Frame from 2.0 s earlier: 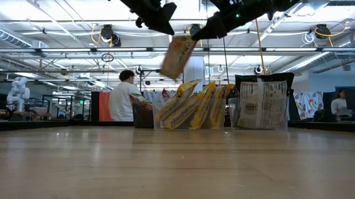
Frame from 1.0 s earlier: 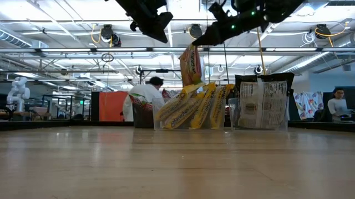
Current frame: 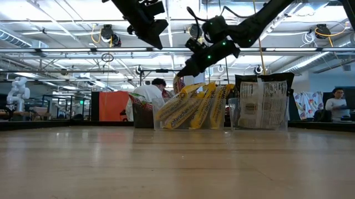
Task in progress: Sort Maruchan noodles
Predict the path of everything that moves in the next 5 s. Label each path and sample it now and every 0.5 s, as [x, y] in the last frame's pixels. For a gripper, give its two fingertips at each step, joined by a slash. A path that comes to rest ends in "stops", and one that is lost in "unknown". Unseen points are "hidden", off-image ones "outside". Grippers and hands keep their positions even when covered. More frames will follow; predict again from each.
robot's left gripper: [162, 49]/[162, 49] [162, 49]/[162, 49] [152, 47]/[153, 47] [106, 40]/[106, 40] [64, 24]/[64, 24] [17, 46]/[14, 41] outside outside outside outside outside
robot's right gripper: [178, 75]/[178, 75] [177, 77]/[177, 76] [173, 67]/[175, 66] [184, 31]/[184, 30] outside outside outside outside outside outside outside

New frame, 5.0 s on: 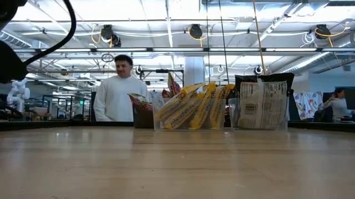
black Fire Noodle packet: hidden hidden hidden hidden hidden hidden hidden hidden [102, 76] [176, 46] [202, 33]
robot's left gripper: outside outside outside outside outside outside outside outside [123, 20]/[123, 20] [177, 4]/[177, 4] outside
robot's right gripper: outside outside outside outside outside outside outside outside outside outside [272, 1]/[272, 0]

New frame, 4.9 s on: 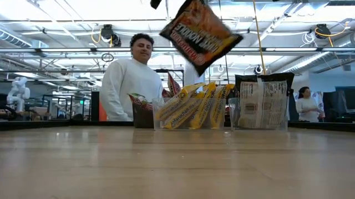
black Fire Noodle packet: [201, 35] [207, 29] [218, 32] [235, 43] [246, 56] [246, 72] [243, 85] [243, 91] stops
robot's left gripper: outside outside [210, 5]/[210, 5] [241, 12]/[241, 12] [241, 27]/[241, 27] [244, 41]/[244, 41] [242, 63]/[242, 63] [240, 69]/[240, 69] [240, 69]/[241, 69] [244, 66]/[245, 66] [244, 57]/[246, 57]
robot's right gripper: outside [275, 6]/[274, 5] [278, 5]/[278, 4] [283, 6]/[283, 6] [283, 7]/[283, 6] [283, 7]/[283, 6] [283, 7]/[283, 6] [283, 7]/[283, 6] [283, 10]/[282, 9] [276, 20]/[275, 19] [273, 23]/[272, 21]

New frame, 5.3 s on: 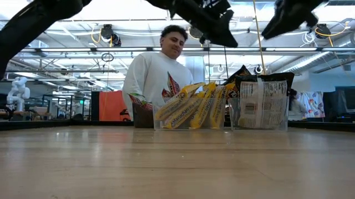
black Fire Noodle packet: [245, 91] [245, 91] [245, 92] [245, 92] [243, 90] [239, 87] [239, 88] [245, 95] [248, 98] stops
robot's left gripper: [237, 46]/[239, 45] [207, 46]/[208, 45] [198, 45]/[199, 44] [198, 45]/[199, 45] [196, 46]/[197, 46] [195, 47]/[196, 47] [194, 48]/[195, 47] [192, 49]/[192, 49] [191, 49]/[192, 49] [190, 46]/[191, 45] [168, 44]/[168, 43]
robot's right gripper: [265, 36]/[263, 33] [248, 56]/[247, 54] [245, 72]/[243, 70] [241, 74]/[241, 74] [242, 65]/[242, 65] [244, 67]/[244, 67] [244, 69]/[244, 69] [253, 75]/[253, 75] [259, 82]/[259, 82] [255, 69]/[257, 69] [265, 67]/[267, 68]

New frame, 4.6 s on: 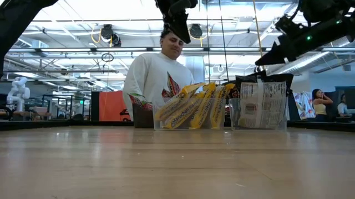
clear bin of yellow noodle packets: [189, 113] [189, 113] [189, 113] [189, 113] [188, 113] [188, 112] [187, 111] [182, 113] [178, 114] stops
robot's left gripper: [189, 43]/[190, 42] [162, 44]/[162, 42] [154, 68]/[154, 67] [158, 78]/[158, 77] [166, 93]/[167, 92] [157, 102]/[158, 102] [152, 106]/[153, 105] [147, 105]/[148, 105] [145, 99]/[146, 99] [147, 56]/[148, 55] [137, 28]/[138, 26]
robot's right gripper: [255, 65]/[257, 65] [266, 67]/[267, 69] [269, 71]/[271, 72] [271, 72]/[273, 74] [271, 72]/[273, 74] [271, 72]/[273, 74] [272, 74]/[274, 75] [272, 74]/[274, 75] [272, 74]/[274, 75] [278, 83]/[282, 84] [285, 97]/[290, 98]

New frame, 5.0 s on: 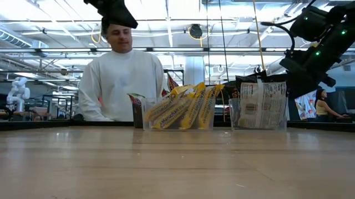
black Fire Noodle packet: [248, 96] [248, 96] [235, 97] [232, 98] stops
clear bin of black noodle packets: [258, 114] [258, 114] [245, 114] stops
robot's left gripper: [137, 28]/[138, 26] [138, 26]/[138, 24] [138, 25]/[138, 23] [137, 26]/[138, 24] [124, 25]/[124, 23] [98, 6]/[97, 4] [80, 17]/[79, 14] [78, 22]/[76, 19] [90, 38]/[88, 35] [89, 50]/[86, 47] [88, 60]/[86, 58]
robot's right gripper: [285, 97]/[290, 98] [282, 105]/[287, 106] [266, 106]/[270, 108] [252, 104]/[256, 106] [245, 60]/[247, 63] [270, 36]/[271, 39] [293, 33]/[294, 35] [317, 33]/[317, 37] [319, 34]/[319, 38] [323, 32]/[322, 37] [328, 15]/[326, 22]

